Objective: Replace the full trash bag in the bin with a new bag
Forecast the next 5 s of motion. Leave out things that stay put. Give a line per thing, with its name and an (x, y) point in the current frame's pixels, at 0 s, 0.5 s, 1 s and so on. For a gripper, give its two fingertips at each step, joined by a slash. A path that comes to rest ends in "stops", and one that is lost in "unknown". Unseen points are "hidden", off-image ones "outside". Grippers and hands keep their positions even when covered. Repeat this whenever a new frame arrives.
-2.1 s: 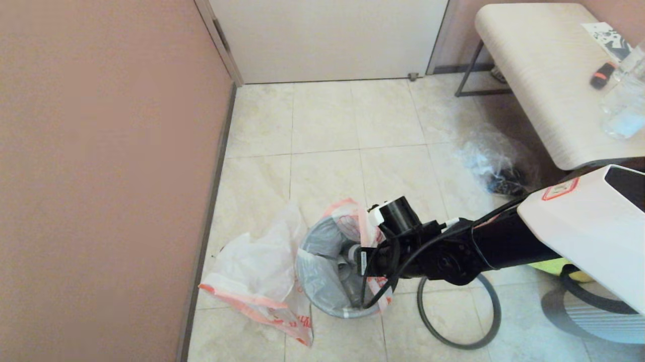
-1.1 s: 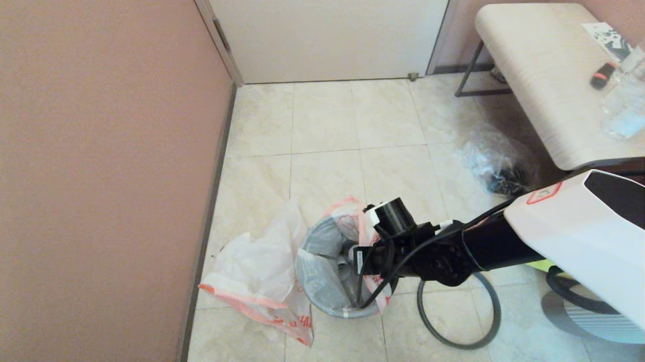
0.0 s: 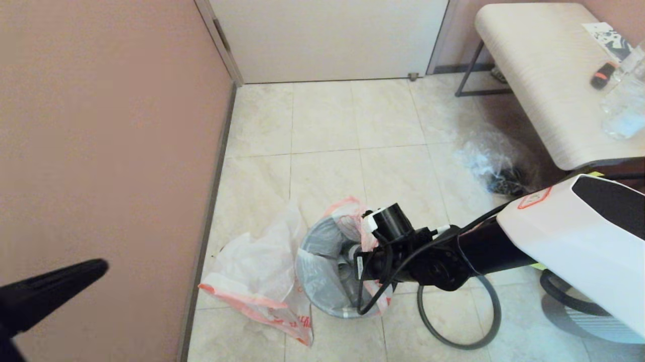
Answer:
used white trash bag with red drawstring: (344, 260) (344, 260) (344, 260) (344, 260) (343, 266) (343, 271) (341, 275) (342, 272) stops
black round trash bin: (347, 266) (347, 266) (347, 266) (347, 266) (349, 272) (351, 277) (353, 281) stops
robot's left gripper: (106, 263)/(107, 264) (274, 256)/(275, 257) (286, 246)/(305, 252) (281, 255)/(308, 262) (300, 261)/(302, 261) (304, 262)/(306, 263) (308, 268)/(311, 269) (311, 269)/(313, 270) (310, 269)/(312, 270) (305, 263)/(315, 266) (297, 249)/(324, 256)
robot's right gripper: (364, 264)/(365, 264) (370, 261)/(371, 261) (371, 263)/(372, 263) (370, 264)/(371, 264) (369, 263)/(370, 263) (367, 261)/(368, 261) (364, 256)/(364, 256) (357, 246)/(357, 246) (344, 246)/(345, 246) (343, 250)/(344, 250) (342, 253)/(343, 253)

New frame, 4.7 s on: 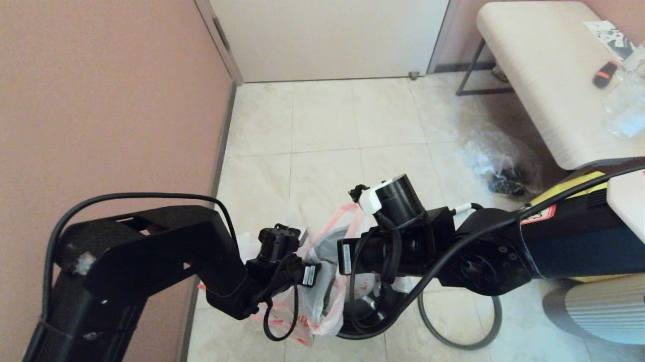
used white trash bag with red drawstring: (344, 268) (344, 267) (346, 261) (348, 251) (350, 241) (393, 194) (437, 146) (444, 148) (445, 157) (446, 166) (446, 177)
robot's left gripper: (300, 259)/(320, 265) (291, 240)/(323, 248) (269, 223)/(307, 229) (260, 207)/(302, 213) (251, 192)/(296, 197) (239, 178)/(287, 182) (234, 170)/(283, 173) (237, 174)/(286, 177) (239, 174)/(287, 177) (253, 181)/(279, 182) (268, 184)/(269, 184)
robot's right gripper: (342, 251)/(343, 251) (342, 251)/(343, 251) (336, 243)/(337, 243) (332, 230)/(333, 229) (345, 185)/(347, 185) (402, 72)/(403, 73) outside outside outside (491, 95)/(492, 95) (499, 128)/(503, 128)

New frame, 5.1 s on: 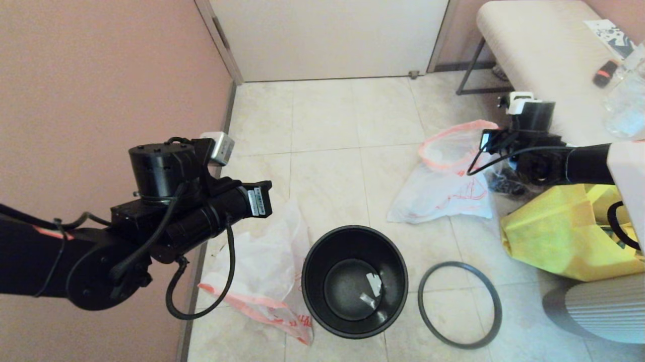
robot's left gripper: (268, 184)/(269, 184) (262, 182)/(263, 182) (255, 172)/(256, 173) (252, 163)/(253, 163) (251, 162)/(252, 162) (248, 158)/(249, 158) (244, 156)/(245, 156) (239, 165)/(240, 165) (251, 235)/(251, 235) (254, 281)/(255, 281) (236, 294)/(263, 288)
robot's right gripper: (496, 132)/(504, 132) (486, 164)/(520, 164) (534, 242)/(535, 242) (624, 290)/(625, 291) outside outside outside outside stops

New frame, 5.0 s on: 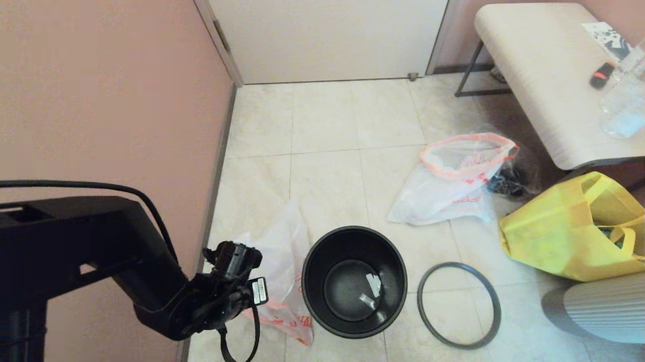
new white trash bag with red drawstring: (264, 277) (264, 277) (264, 277) (265, 276) (262, 277) (240, 286) (198, 288) (180, 290) (192, 288) (215, 282) (235, 282)
robot's left gripper: (236, 294)/(263, 288) (224, 312)/(260, 300) (237, 296)/(273, 284) (252, 283)/(269, 278) (255, 275)/(256, 275) (230, 279)/(231, 279) (180, 265)/(181, 265) (139, 283)/(140, 283) (197, 282)/(198, 283) (251, 262)/(252, 263) (225, 290)/(226, 291)

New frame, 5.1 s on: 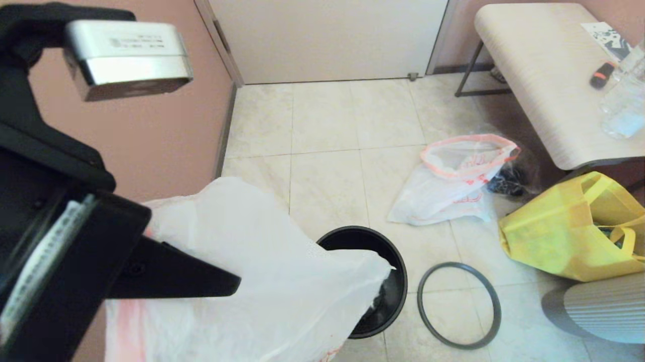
new white trash bag with red drawstring: (238, 282) (246, 283) (254, 284) (280, 285) (310, 288) (307, 286) (292, 277) stops
robot's left gripper: (228, 286)/(230, 287) (218, 301)/(220, 303) (217, 287)/(218, 287) (259, 263)/(261, 263) (292, 217)/(293, 217) (280, 210)/(281, 209) (262, 199)/(263, 198) (272, 191)/(273, 191) (288, 192)/(289, 191) (286, 194)/(287, 193) (287, 197)/(287, 197)
robot's right gripper: outside outside outside outside outside outside outside (580, 288)/(581, 287) (433, 267)/(434, 266) (395, 278)/(396, 278) (371, 275)/(371, 275)

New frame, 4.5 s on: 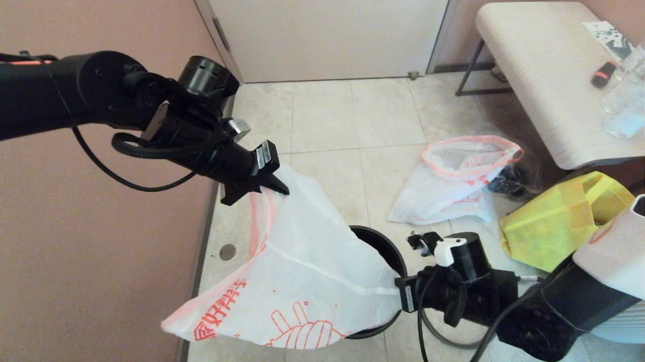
new white trash bag with red drawstring: (287, 274) (290, 276) (293, 279) (296, 282) (297, 282) (298, 282) (300, 285) (309, 288) (335, 279) (347, 284) (337, 288)
robot's left gripper: (286, 193)/(287, 193) (286, 197)/(287, 196) (296, 202)/(296, 201) (301, 205)/(301, 204) (306, 208)/(307, 208) (317, 210)/(318, 210) (327, 211)/(328, 210) (375, 229)/(376, 229) (429, 244)/(430, 244) (433, 247)/(437, 247) (405, 255)/(444, 263)
robot's right gripper: (397, 279)/(397, 278) (372, 276)/(373, 276) (369, 264)/(370, 264) (385, 272)/(386, 272) (388, 259)/(389, 259) (367, 224)/(367, 224) (360, 214)/(361, 214) (409, 217)/(410, 217) (486, 220)/(486, 220) (509, 224)/(510, 224) (510, 228)/(511, 228)

